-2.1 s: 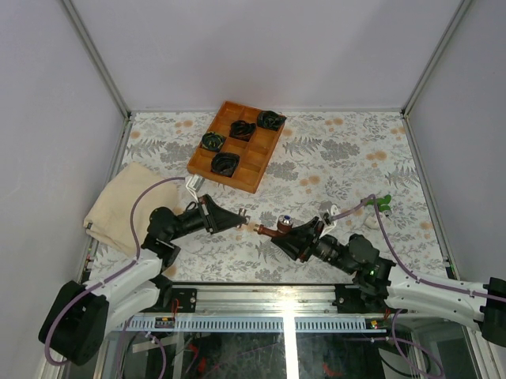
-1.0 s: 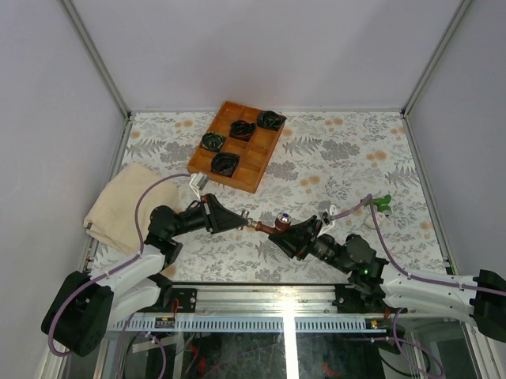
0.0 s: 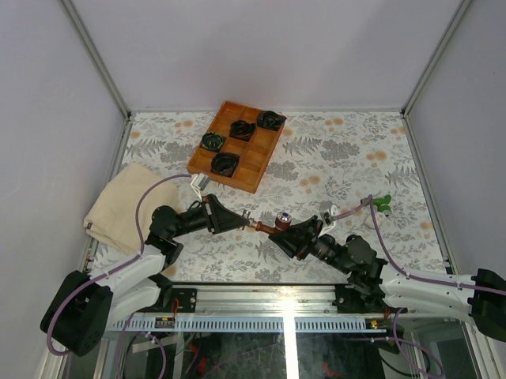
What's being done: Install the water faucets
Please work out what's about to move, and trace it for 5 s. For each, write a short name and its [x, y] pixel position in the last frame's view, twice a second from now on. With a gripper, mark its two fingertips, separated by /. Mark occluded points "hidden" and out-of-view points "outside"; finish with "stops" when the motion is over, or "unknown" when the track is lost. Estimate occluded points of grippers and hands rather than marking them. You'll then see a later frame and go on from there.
brown faucet with chrome cap: [279, 229] [280, 229] [281, 229] [282, 229] [283, 230] [283, 230] [282, 229] [282, 227] [281, 223] [276, 222] [269, 226]
robot's left gripper: [250, 219]/[250, 219] [251, 220]/[251, 220] [252, 221]/[251, 221] [253, 222]/[253, 222] [254, 222]/[254, 222] [254, 222]/[254, 222] [255, 222]/[254, 222] [255, 220]/[254, 220] [254, 214]/[253, 215] [249, 216]/[249, 220] [249, 223]/[248, 230]
robot's right gripper: [270, 234]/[272, 229] [270, 235]/[273, 230] [271, 235]/[274, 229] [273, 235]/[276, 230] [273, 235]/[276, 230] [274, 235]/[277, 230] [272, 235]/[275, 230] [272, 232]/[274, 228] [269, 229]/[271, 226] [266, 229]/[266, 227] [260, 231]/[259, 231]

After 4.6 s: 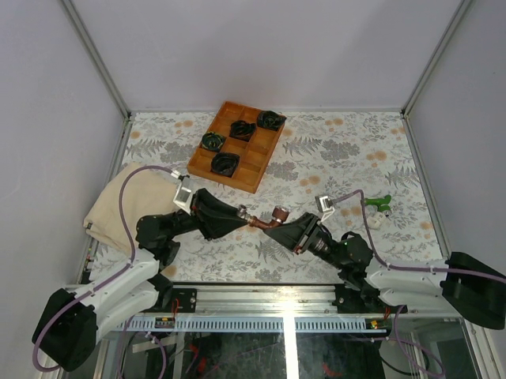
brown faucet with chrome cap: [274, 223] [267, 227] [268, 225] [279, 220] [289, 224] [291, 225] [292, 225] [295, 223] [297, 223] stops
small metal tee fitting: [243, 214] [238, 223] [232, 258] [207, 280] [207, 280] [207, 280] [207, 280] [207, 280] hidden hidden hidden
robot's left gripper: [249, 216]/[248, 221] [248, 226]/[247, 233] [248, 226]/[248, 236] [231, 204]/[239, 206] [211, 245]/[222, 235] [209, 268]/[227, 262] [205, 270]/[225, 264] [206, 273]/[224, 268] [212, 274]/[222, 271] [216, 277]/[222, 276] [245, 254]/[250, 254]
robot's right gripper: [264, 229]/[263, 228] [261, 232]/[259, 231] [261, 231]/[259, 231] [271, 222]/[275, 222] [284, 231]/[289, 231] [283, 231]/[289, 230] [286, 231]/[291, 230] [289, 230]/[295, 228] stops

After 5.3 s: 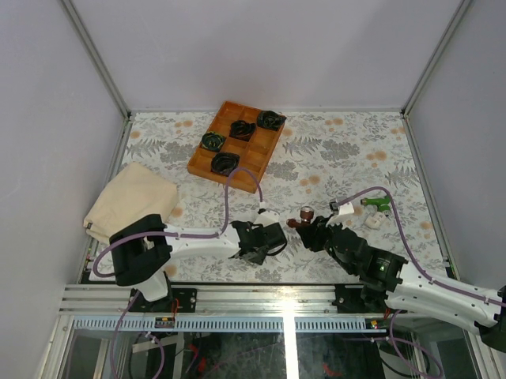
brown faucet with chrome cap: [304, 221] [302, 226] [296, 228] [293, 228] [293, 228] [292, 229] [282, 236] [274, 243] stops
small metal tee fitting: hidden [248, 257] [248, 257] [249, 257] [254, 254] stops
robot's left gripper: [247, 251]/[257, 255] [230, 243]/[249, 245] [237, 262]/[251, 257] [245, 262]/[254, 257] [253, 256]/[255, 255] [251, 246]/[253, 246] [243, 253]/[257, 252] [239, 249]/[252, 247] [241, 250]/[254, 247] [243, 250]/[257, 248] [245, 251]/[258, 248]
robot's right gripper: [298, 227]/[304, 226] [297, 232]/[303, 231] [291, 235]/[297, 234] [288, 235]/[294, 233] [288, 234]/[294, 232] [288, 235]/[294, 233] [280, 240]/[286, 238] [271, 250]/[276, 247] stops

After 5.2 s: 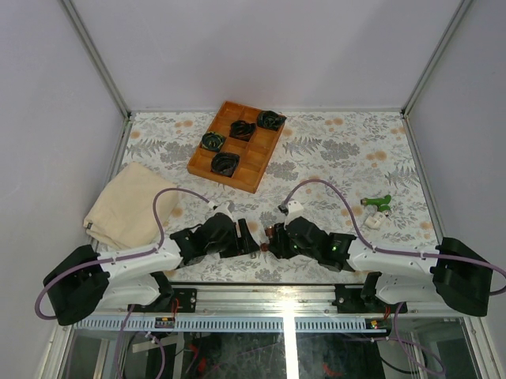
brown faucet with chrome cap: [270, 241] [269, 239] [266, 236] [264, 235] [260, 233] [260, 230] [260, 231] [259, 231] [257, 230] [257, 230] [261, 232]
robot's left gripper: [244, 251]/[259, 247] [243, 249]/[258, 245] [242, 250]/[257, 246] [241, 251]/[257, 247] [241, 248]/[256, 244] [239, 246]/[255, 242] [239, 247]/[255, 242] [239, 247]/[255, 242] [238, 246]/[254, 242] [236, 247]/[252, 243] [239, 246]/[248, 242]
robot's right gripper: [269, 247]/[275, 245] [268, 245]/[274, 243] [264, 243]/[270, 241] [263, 242]/[269, 240] [257, 236]/[263, 234] [259, 237]/[265, 234] [261, 237]/[267, 234] [261, 238]/[267, 236] [256, 237]/[262, 234] [257, 236]/[263, 233] [262, 238]/[268, 236]

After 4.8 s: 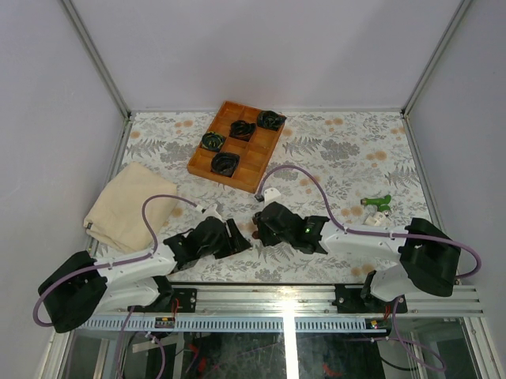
brown faucet with chrome cap: [259, 229] [261, 237] [258, 237] [256, 231] [257, 233] [255, 232] [255, 230] [256, 226] [259, 224] [264, 225] [274, 226]
small metal tee fitting: [251, 246] [247, 245] [244, 246] [243, 246] [243, 246] [243, 245] [244, 244] [243, 241] [243, 239] hidden hidden
robot's left gripper: [238, 248]/[250, 244] [239, 241]/[245, 238] [238, 239]/[244, 236] [238, 240]/[243, 238] [239, 241]/[243, 239] [241, 240]/[244, 239] [241, 240]/[244, 239] [238, 240]/[247, 237] [239, 238]/[249, 235] [243, 236]/[252, 233] [241, 234]/[252, 232]
robot's right gripper: [260, 235]/[266, 232] [258, 245]/[264, 242] [260, 240]/[266, 237] [255, 237]/[261, 234] [257, 239]/[263, 236] [254, 238]/[260, 235] [254, 234]/[260, 232] [256, 231]/[262, 229] [258, 229]/[264, 228] [265, 230]/[271, 229] [270, 232]/[276, 231]

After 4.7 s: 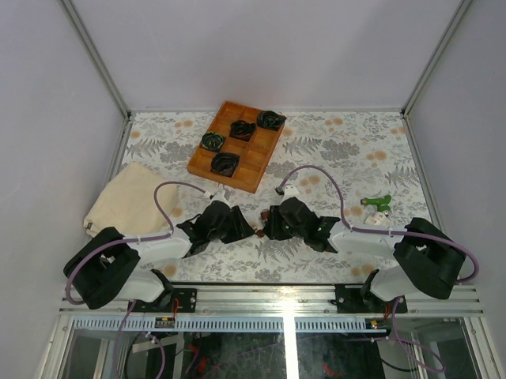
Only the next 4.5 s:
brown faucet with chrome cap: [266, 225] [281, 227] [291, 229] [292, 228] [293, 229] [294, 227] [298, 218] [299, 205] [290, 198] [283, 196]
small metal tee fitting: hidden hidden hidden hidden hidden hidden [233, 211] [236, 203] [239, 195] [244, 193]
robot's left gripper: [246, 233]/[254, 230] [240, 228]/[252, 230] [247, 226]/[259, 232] [247, 230]/[256, 236] [248, 230]/[254, 234] [249, 232]/[252, 234] [238, 208]/[241, 208] [244, 202]/[244, 201] [245, 193]/[244, 191] [254, 191]/[252, 189]
robot's right gripper: [265, 230]/[271, 229] [278, 234]/[284, 233] [288, 233]/[294, 232] [289, 233]/[295, 232] [289, 234]/[296, 233] [290, 234]/[296, 233] [293, 226]/[298, 225] [291, 210]/[296, 207] [281, 202]/[285, 197] [274, 201]/[277, 195]

